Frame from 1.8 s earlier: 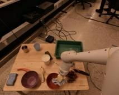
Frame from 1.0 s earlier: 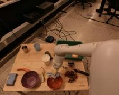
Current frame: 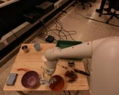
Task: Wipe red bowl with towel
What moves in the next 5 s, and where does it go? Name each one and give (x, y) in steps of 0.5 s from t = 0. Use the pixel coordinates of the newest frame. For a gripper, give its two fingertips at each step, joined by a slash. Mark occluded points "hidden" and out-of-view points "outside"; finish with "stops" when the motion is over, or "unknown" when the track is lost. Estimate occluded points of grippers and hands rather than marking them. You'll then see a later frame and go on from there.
light blue towel: (48, 82) (50, 88) (53, 88) (56, 88) (58, 87) (60, 83) (58, 79) (57, 78) (55, 77) (51, 77) (50, 80)
robot's right gripper: (47, 80)/(47, 79) (49, 87)/(49, 86) (54, 88)/(54, 87) (57, 88)/(57, 87) (58, 85)/(59, 85) (60, 82)/(61, 82) (58, 77)/(58, 77) (57, 76)/(57, 76) (54, 75)/(55, 75) (51, 76)/(51, 76) (50, 78)/(50, 78)

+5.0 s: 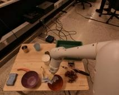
light blue towel: (50, 80) (50, 85) (53, 86) (55, 86) (56, 85) (57, 82) (55, 79) (52, 78) (52, 81) (52, 84) (53, 86)
robot's right gripper: (50, 78)/(50, 78) (50, 84)/(50, 83) (53, 86)/(53, 85) (55, 86)/(55, 85) (57, 84)/(57, 83) (57, 80)/(57, 80) (55, 77)/(55, 77) (52, 76)/(52, 75) (50, 78)/(50, 78) (51, 83)/(51, 82) (52, 84)/(52, 84)

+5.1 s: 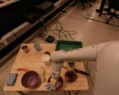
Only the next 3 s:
light blue towel: (53, 86) (55, 87) (58, 85) (56, 82) (54, 80) (52, 80) (52, 81)
robot's right gripper: (52, 85)/(52, 84) (55, 86)/(55, 86) (57, 84)/(58, 83) (57, 81)/(57, 80) (53, 79)/(54, 78) (50, 80)/(51, 78) (49, 85)/(52, 77)

